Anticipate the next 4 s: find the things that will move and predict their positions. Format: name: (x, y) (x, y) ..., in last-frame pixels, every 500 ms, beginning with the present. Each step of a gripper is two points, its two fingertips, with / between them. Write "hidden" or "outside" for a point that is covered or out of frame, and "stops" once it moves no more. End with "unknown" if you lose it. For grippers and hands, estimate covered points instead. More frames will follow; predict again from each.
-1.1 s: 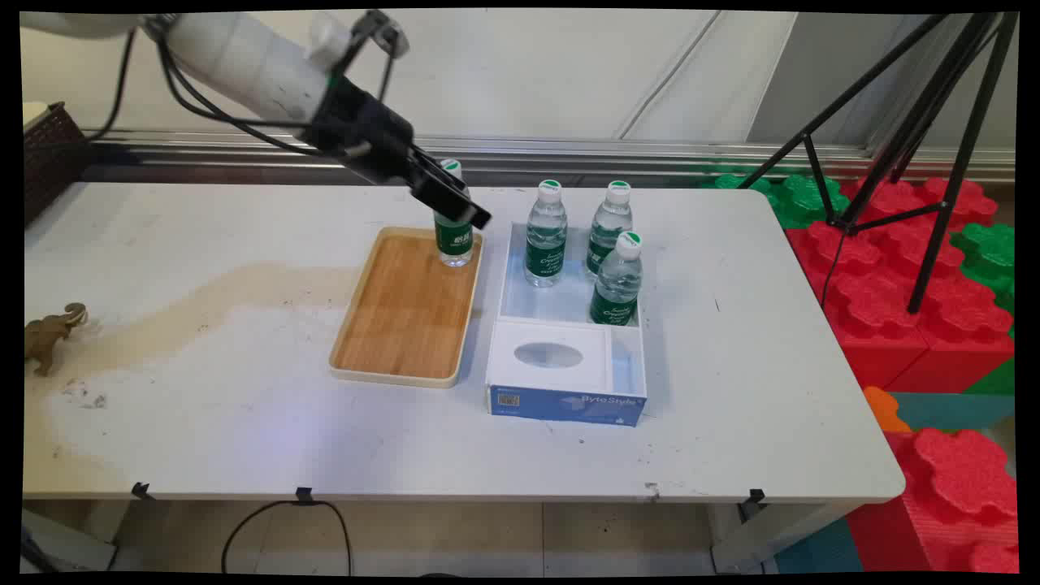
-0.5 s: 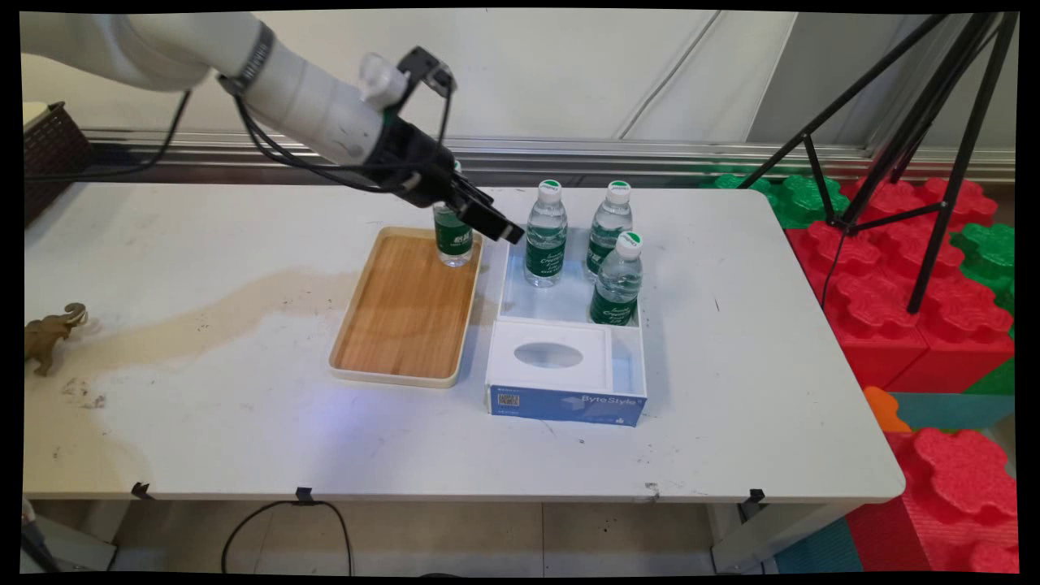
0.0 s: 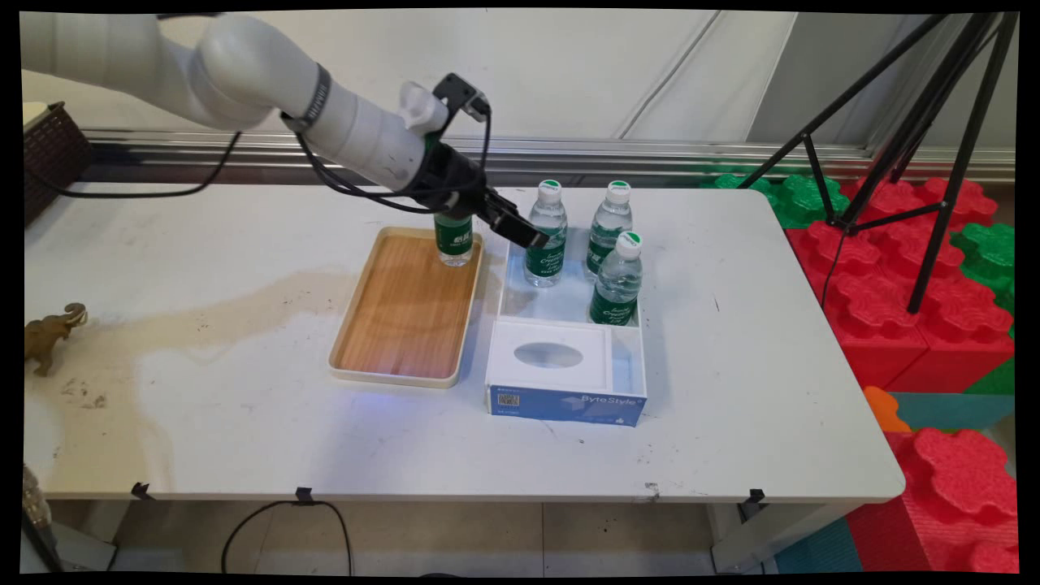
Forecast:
water bottle with green label: (546, 236) (546, 236) (547, 235) (542, 229) (507, 204) (472, 183) (441, 217) (431, 241) (444, 252)
black robot gripper: (541, 242)/(518, 211) (558, 242)/(537, 213) (565, 240)/(548, 214) (558, 232)/(545, 211) (522, 205)/(509, 185) (487, 183)/(474, 163) (453, 218)/(445, 197) (442, 244)/(435, 219) (453, 255)/(445, 226)

